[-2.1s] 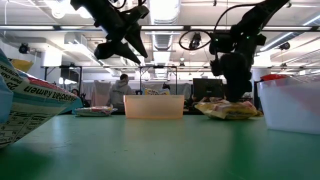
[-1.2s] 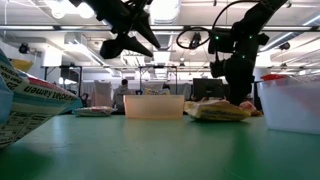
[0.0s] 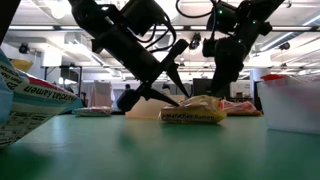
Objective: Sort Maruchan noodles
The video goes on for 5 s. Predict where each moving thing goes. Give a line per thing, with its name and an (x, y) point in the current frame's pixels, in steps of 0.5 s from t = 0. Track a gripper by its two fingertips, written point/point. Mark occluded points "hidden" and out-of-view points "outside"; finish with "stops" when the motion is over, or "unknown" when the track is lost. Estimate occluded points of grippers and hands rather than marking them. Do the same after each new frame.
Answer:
yellow ramen packet: (193, 110) (183, 99) (181, 99) (181, 99) (181, 99) (181, 100) (182, 100) (186, 100) (190, 98) (202, 98) (208, 97)
robot's left gripper: (178, 110)/(186, 102) (165, 124)/(173, 118) (166, 123)/(171, 120) (166, 123)/(171, 119) (167, 122)/(172, 119) (167, 122)/(172, 118) (167, 121)/(172, 118) (179, 110)/(184, 106) (184, 86)/(188, 82) (178, 64)/(183, 57) (176, 72)/(186, 58)
robot's right gripper: (212, 90)/(213, 93) (201, 79)/(203, 85) (190, 68)/(191, 76) (190, 60)/(189, 71) (189, 65)/(184, 74) (190, 69)/(185, 76) (184, 95)/(182, 100) (188, 99)/(187, 103) (192, 96)/(191, 98) (203, 95)/(201, 97) (205, 87)/(202, 90)

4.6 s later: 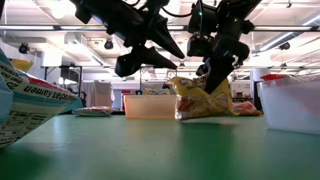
yellow ramen packet: (203, 98) (209, 97) (214, 97) (213, 88) (209, 73) (206, 60) (203, 58) (203, 56) (207, 59) (204, 63) (195, 66)
robot's left gripper: (177, 67)/(183, 58) (176, 71)/(186, 56) (148, 94)/(157, 82) (167, 79)/(175, 74) (176, 61)/(184, 57) (181, 52)/(188, 48) (186, 47)/(194, 42) (196, 49)/(204, 42) (202, 52)/(208, 47) (203, 53)/(204, 53) (180, 36)/(180, 36)
robot's right gripper: (206, 94)/(203, 96) (205, 88)/(202, 90) (212, 92)/(210, 93) (215, 81)/(213, 84) (211, 60)/(209, 64) (209, 57)/(205, 60) (204, 52)/(200, 56) (206, 50)/(201, 54) (216, 51)/(210, 55) (222, 44)/(214, 49) (231, 39)/(225, 44)

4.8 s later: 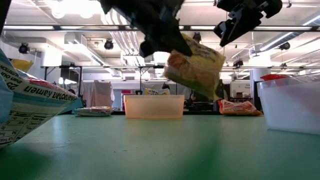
robot's left gripper: (191, 54)/(191, 54) outside outside outside outside outside (42, 41)/(50, 39) (71, 75)/(77, 75) (83, 98)/(87, 98) (95, 106)/(99, 105) (94, 112)/(98, 112)
robot's right gripper: (228, 41)/(221, 46) (236, 42)/(230, 46) (238, 54)/(233, 57) (244, 58)/(238, 61) (244, 58)/(239, 61) (243, 58)/(238, 62) (232, 58)/(228, 61) (226, 67)/(224, 70) (226, 71)/(224, 74) stops

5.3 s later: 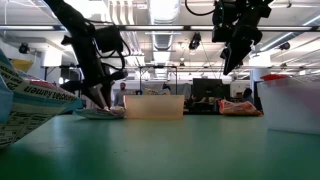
blue ramen packet: (100, 113) (116, 114) (119, 114) (120, 114) (135, 116) (148, 116) (178, 116) (207, 116) (213, 116) (219, 116) (219, 107)
translucent orange plastic container: (154, 107) (163, 107) stops
robot's left gripper: (101, 112)/(106, 111) (127, 101)/(132, 98) (130, 93)/(132, 93) (109, 107)/(110, 108) (118, 114)/(124, 111) (152, 85)/(154, 81) (142, 114)/(144, 113) (192, 110)/(198, 107) (191, 110)/(198, 107) (201, 99)/(208, 95) (182, 118)/(188, 115)
robot's right gripper: (228, 72)/(225, 74) (227, 72)/(225, 74) (230, 72)/(227, 75) (232, 73)/(229, 76) (232, 73)/(229, 76) (231, 73)/(229, 75) (230, 59)/(228, 65) (221, 58)/(223, 64) (235, 74)/(237, 79) (239, 82)/(242, 89) (237, 80)/(240, 89)

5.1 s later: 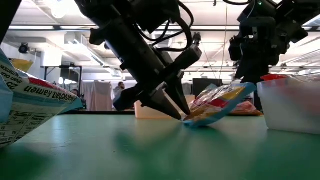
blue ramen packet: (219, 105) (222, 110) (224, 115) (223, 114) (218, 107) (216, 106) (214, 105) (217, 100) (221, 83) (205, 64) (183, 65)
robot's left gripper: (181, 118)/(187, 115) (181, 125)/(188, 122) (199, 93)/(204, 88) (198, 110)/(204, 106) (190, 116)/(196, 113) (189, 117)/(195, 114) (189, 116)/(195, 112) (192, 111)/(198, 107) (196, 85)/(202, 80) (193, 85)/(199, 80) (163, 85)/(168, 82)
robot's right gripper: (237, 78)/(239, 87) (238, 79)/(240, 88) (248, 87)/(252, 97) (240, 82)/(245, 94) (230, 80)/(237, 92) (218, 92)/(225, 104) (211, 97)/(217, 109) (214, 94)/(217, 101) (218, 76)/(220, 83) (204, 59)/(205, 62) (183, 61)/(183, 63)

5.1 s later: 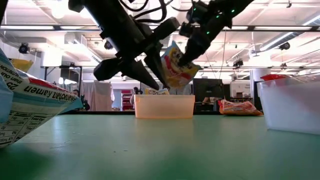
blue ramen packet: (178, 67) (170, 85) (167, 98) (167, 108) stops
orange-red ramen packet: (240, 108) (240, 108) (240, 108) (240, 108) (240, 108) (240, 108) (240, 109) (237, 110) (224, 109) (225, 109) (225, 107)
robot's left gripper: (160, 87)/(166, 84) (159, 86)/(164, 83) (159, 87)/(165, 84) (149, 94)/(154, 91) (130, 94)/(135, 92) (132, 81)/(136, 78) (137, 70)/(140, 67) (150, 67)/(154, 63) (178, 74)/(181, 70) (185, 71)/(188, 66) (189, 64)/(192, 59)
robot's right gripper: (180, 65)/(180, 66) (174, 84)/(173, 84) (173, 95)/(172, 93) (169, 75)/(170, 74) (202, 83)/(206, 84) (222, 98)/(228, 99) (236, 107)/(241, 107) (225, 103)/(231, 108) (196, 91)/(201, 98) (225, 93)/(223, 95) (236, 106)/(235, 109)

